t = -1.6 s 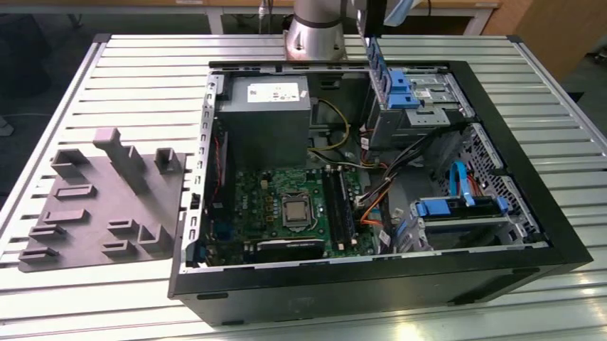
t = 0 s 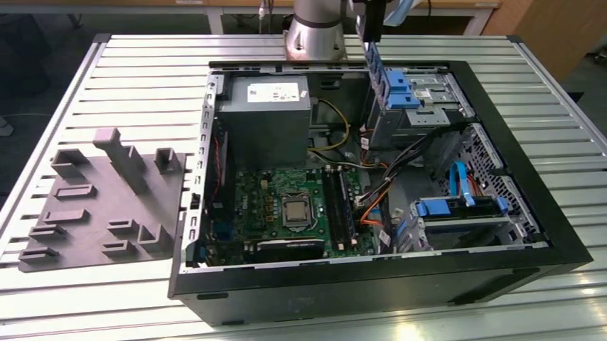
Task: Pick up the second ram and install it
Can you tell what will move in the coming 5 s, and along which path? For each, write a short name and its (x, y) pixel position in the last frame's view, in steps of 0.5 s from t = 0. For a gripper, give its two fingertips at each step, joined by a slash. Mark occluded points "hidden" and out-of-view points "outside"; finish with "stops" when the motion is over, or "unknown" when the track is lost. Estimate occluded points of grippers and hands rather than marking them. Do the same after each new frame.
blue RAM stick: (377, 73) (377, 74) (376, 75) (376, 76) (376, 78) (375, 80) (374, 82) (374, 83) stops
gripper: (371, 42)/(369, 42) (371, 43)/(369, 44) (371, 45)/(369, 45) (370, 47)/(368, 47) (370, 48)/(368, 48) (370, 50)/(368, 50) (369, 52)/(367, 52) stops

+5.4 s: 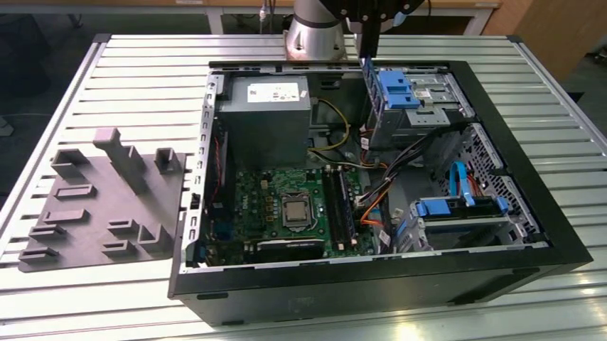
blue RAM stick: (373, 88) (372, 91) (371, 93) (371, 95) (370, 96) (369, 97) (369, 98) (369, 100) (368, 102) stops
gripper: (368, 57)/(366, 57) (368, 58)/(366, 58) (366, 63)/(365, 63) (366, 66)/(364, 66) (366, 67)/(364, 67) (365, 67)/(364, 68) (365, 68)/(363, 68) (365, 71)/(363, 71) stops

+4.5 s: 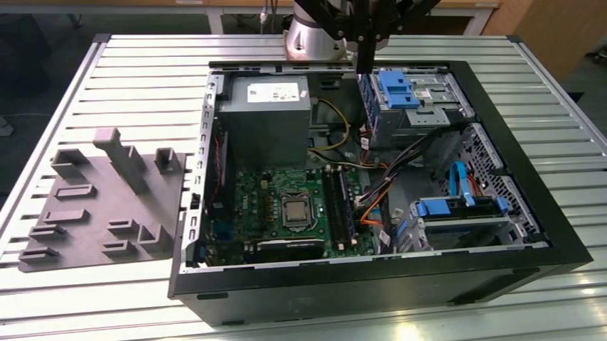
blue RAM stick: (368, 103) (368, 105) (367, 108) (367, 110) (366, 113) (366, 114) stops
gripper: (364, 73)/(362, 73) (364, 74)/(362, 74) (363, 77)/(361, 78) (362, 83)/(360, 84) (361, 84)/(360, 84) (361, 85)/(360, 85) stops

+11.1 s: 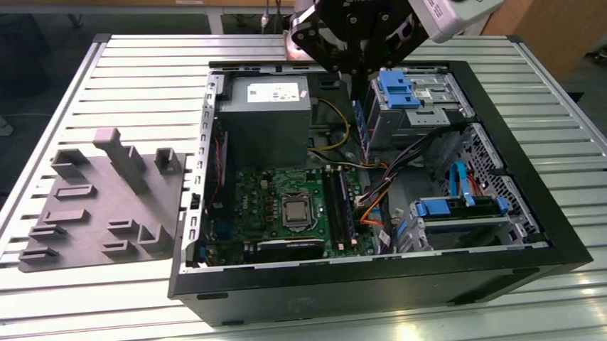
blue RAM stick: (361, 128) (361, 129) (361, 130) (361, 131) (360, 133) (360, 133) (360, 135) (359, 136) stops
gripper: (358, 100)/(356, 100) (358, 101)/(356, 101) (358, 102)/(356, 102) (357, 103)/(356, 103) (357, 104)/(355, 104) (357, 105)/(355, 105) (356, 106)/(355, 107) (356, 108)/(354, 108) stops

